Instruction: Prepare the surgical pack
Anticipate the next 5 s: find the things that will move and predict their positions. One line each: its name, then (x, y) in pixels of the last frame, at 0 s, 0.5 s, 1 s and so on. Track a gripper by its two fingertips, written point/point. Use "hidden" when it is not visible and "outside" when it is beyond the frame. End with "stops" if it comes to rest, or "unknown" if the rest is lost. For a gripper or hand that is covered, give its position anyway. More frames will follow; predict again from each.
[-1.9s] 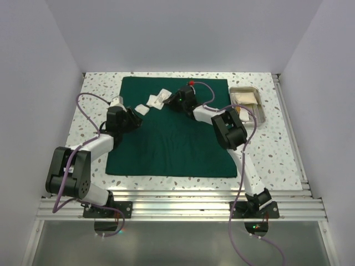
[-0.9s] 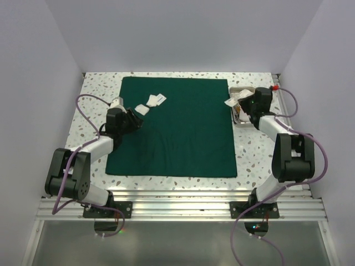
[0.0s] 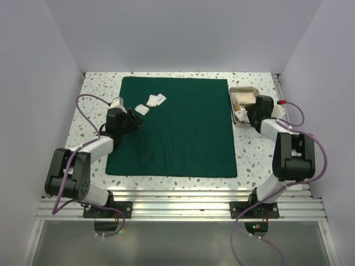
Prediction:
white gauze square: (152, 101) (152, 101) (152, 101) (152, 101) (151, 100) (157, 103) (213, 96) hidden hidden hidden hidden
small white labelled packet: (160, 99) (160, 99) (160, 99) (160, 99) (159, 98) (164, 102) (168, 102) stops
robot's right gripper: (248, 108)/(251, 117) (204, 94)/(208, 98) (159, 106)/(163, 109) (152, 103)/(155, 107) (153, 104)/(153, 104) (159, 102)/(159, 102) (215, 94)/(215, 94) (247, 102)/(247, 102) (237, 107)/(240, 113) (185, 95)/(193, 100) (172, 98)/(180, 101)

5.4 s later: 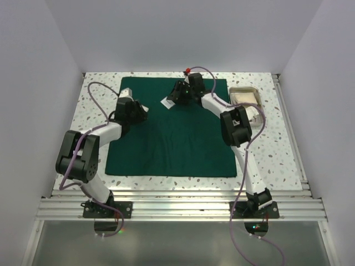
small white labelled packet: (168, 103) (163, 103) (162, 104) (162, 104) (173, 102) (205, 98) (238, 106) (242, 112) (243, 112) hidden hidden
white gauze square: (142, 110) hidden (142, 110) (142, 110) (142, 110) (142, 110) (142, 110) (142, 110) (143, 110) (159, 109) (177, 113)
robot's left gripper: (140, 116)/(147, 114) (151, 116)/(157, 113) (151, 110)/(157, 108) (157, 103)/(158, 102) (156, 104)/(159, 103) (143, 104)/(150, 102) (136, 112)/(144, 110) (138, 107)/(145, 106) (144, 110)/(150, 110) (148, 111)/(148, 111) (177, 112)/(177, 112)
robot's right gripper: (167, 99)/(173, 101) (166, 106)/(168, 106) (163, 104)/(167, 106) (163, 104)/(165, 106) (164, 106)/(164, 106) (192, 101)/(192, 101) (240, 107)/(240, 107) (245, 109)/(248, 114) (247, 106)/(251, 112) (232, 102)/(237, 108) (191, 106)/(199, 112)

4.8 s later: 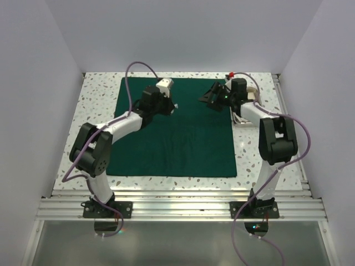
white gauze square: (174, 108) (181, 117) (186, 117) (190, 115) (214, 111) (245, 105) (243, 108) (242, 109) (242, 109) (241, 107) (241, 106)
robot's left gripper: (173, 106)/(173, 106) (180, 117)/(180, 117) (186, 118)/(186, 118) (183, 118)/(188, 121) (178, 113)/(187, 116) (166, 118)/(175, 120) (158, 123)/(167, 124) (159, 125)/(167, 126) stops
robot's right gripper: (199, 99)/(206, 105) (187, 111)/(194, 119) (182, 111)/(187, 119) (185, 115)/(185, 115) (234, 96)/(234, 96) (244, 102)/(244, 102) (249, 103)/(254, 108) (257, 96)/(265, 99) (256, 106)/(263, 108) (258, 106)/(261, 107) (260, 110)/(260, 110)

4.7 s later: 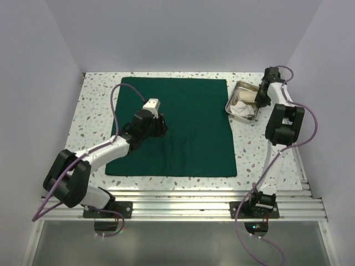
long white sealed pouch: (242, 110) (245, 111) (250, 117) (224, 127) (202, 137) (192, 143) (190, 144) (190, 144) (190, 144) (190, 144) (186, 145)
white gauze square: (245, 110) (247, 111) (252, 117) (226, 127) (204, 137) (193, 143) (191, 144) (191, 144) (191, 144) (190, 144) (187, 145)
small white labelled packet: (239, 108) (241, 109) (246, 115) (220, 124) (198, 134) (189, 140) (187, 141) (187, 141) (187, 141) (186, 141) (184, 141)
white gauze square: (240, 106) (243, 107) (249, 112) (222, 121) (201, 131) (192, 137) (190, 139) stops
steel tray with supplies: (244, 102) (247, 108) (253, 113) (227, 121) (206, 129) (198, 136) (196, 137) (196, 137) (196, 137) (195, 137) (195, 140)
robot's left gripper: (158, 126)/(167, 127) (157, 128)/(166, 129) (157, 131)/(166, 132) (154, 130)/(163, 131) (148, 134)/(157, 134) (146, 134)/(156, 134) (132, 136)/(150, 133) (116, 149)/(132, 139) (116, 158)/(131, 147) (117, 151)/(126, 144) (124, 132)/(124, 132)
robot's right gripper: (259, 107)/(259, 107) (260, 113)/(261, 114) (271, 116)/(271, 116) (248, 123)/(249, 124) (222, 135)/(222, 136) (211, 141)/(212, 142) (206, 133)/(215, 140) (220, 100)/(230, 106) (223, 100)/(232, 104) (224, 101)/(224, 101) (234, 113)/(234, 113)

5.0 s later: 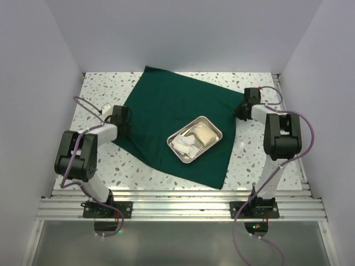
long white sealed pouch: (186, 145) (178, 142) (174, 141) (174, 141) (174, 141) (174, 139) (172, 135) (170, 129) stops
white gauze square: (186, 145) (179, 142) (175, 140) (175, 140) (175, 140) (175, 139) (173, 135) (171, 129) stops
small white labelled packet: (184, 141) (177, 138) (174, 137) (174, 137) (174, 137) (173, 135) (172, 131) (170, 126) stops
white gauze square: (187, 140) (181, 137) (179, 136) (179, 136) (179, 136) (178, 135) (177, 132) (175, 127) stops
steel tray with supplies: (195, 140) (188, 138) (185, 138) (185, 138) (185, 138) (184, 137) (182, 134) (180, 128) stops
robot's left gripper: (124, 130)/(124, 130) (129, 107)/(129, 107) (115, 116)/(127, 110) (118, 120)/(132, 115) (129, 132)/(142, 127) (131, 131)/(143, 127) (132, 131)/(144, 127) (133, 131)/(145, 127) stops
robot's right gripper: (235, 115)/(235, 115) (238, 130)/(238, 130) (236, 125)/(242, 130) (212, 119)/(220, 120) (203, 132)/(209, 131) (206, 132)/(207, 132) (205, 132)/(206, 132) (204, 126)/(204, 127) (206, 125)/(216, 125) (189, 157)/(197, 150) (178, 189)/(184, 178)

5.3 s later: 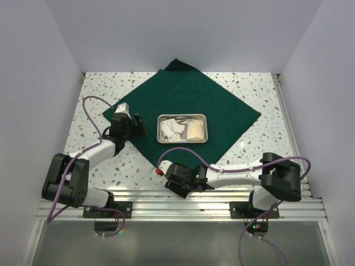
green surgical drape: (181, 123) (181, 123) (181, 122) (182, 117) (182, 114) stops
robot's left gripper: (133, 132)/(146, 128) (133, 133)/(146, 128) (133, 133)/(146, 129) (135, 133)/(148, 129) (147, 129)/(158, 128) (154, 127)/(163, 129) (160, 134)/(165, 135) (164, 132)/(165, 132) (164, 133)/(165, 133) (164, 133)/(165, 133) (160, 129)/(164, 130)
robot's right gripper: (180, 191)/(185, 180) (181, 190)/(184, 184) (182, 187)/(182, 186) (176, 155)/(176, 155) (174, 135)/(175, 135) (176, 135)/(176, 135) (174, 129)/(174, 129) (171, 130)/(177, 122) (171, 127)/(176, 121) (176, 119)/(178, 117) (179, 115)/(179, 115)

